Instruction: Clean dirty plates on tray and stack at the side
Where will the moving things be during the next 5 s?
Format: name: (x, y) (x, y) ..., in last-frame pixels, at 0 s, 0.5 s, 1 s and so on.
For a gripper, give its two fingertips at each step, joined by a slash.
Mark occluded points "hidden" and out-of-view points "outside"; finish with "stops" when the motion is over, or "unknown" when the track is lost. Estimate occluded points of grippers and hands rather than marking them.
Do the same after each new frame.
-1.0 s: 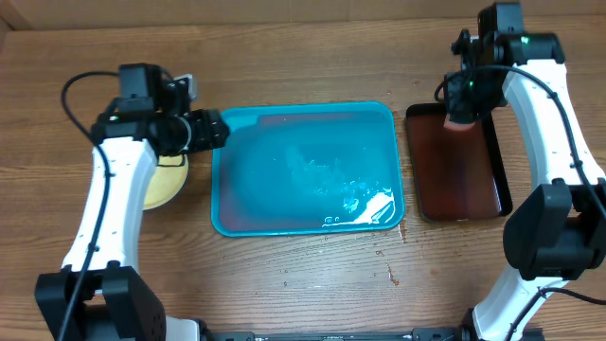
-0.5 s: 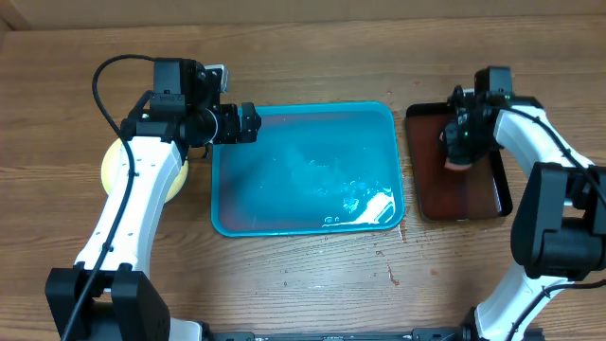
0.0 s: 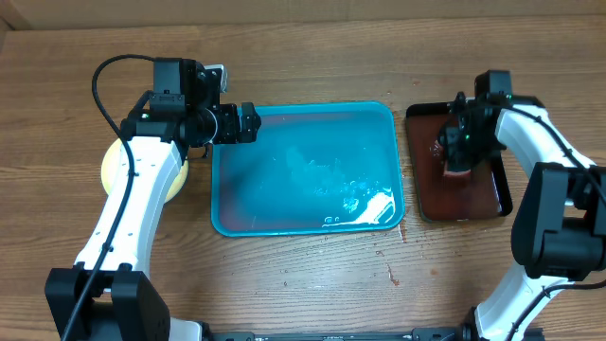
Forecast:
robot's left gripper: (215, 124)/(258, 121) (215, 124)/(258, 120) (215, 124)/(257, 120) (215, 124)/(257, 121) (215, 124)/(257, 120) (215, 124)/(257, 120) (215, 124)/(257, 120) (215, 124)/(257, 120) (215, 124)/(257, 120) (211, 124)/(255, 121) (165, 118)/(219, 117)
robot's right gripper: (445, 156)/(464, 154) (452, 99)/(503, 95) (464, 138)/(523, 128) (467, 149)/(528, 138) (451, 129)/(517, 103) (437, 175)/(494, 161) (432, 191)/(483, 183) (429, 195)/(478, 189) stops

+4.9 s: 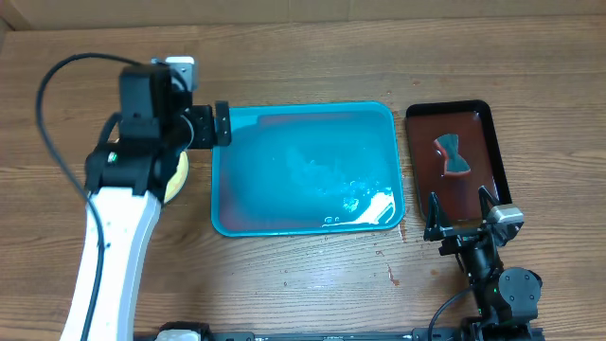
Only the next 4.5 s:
robot's left gripper: (171, 113)/(223, 111) (160, 152)/(215, 152) (167, 194)/(221, 197) (177, 201)/(228, 208) stops

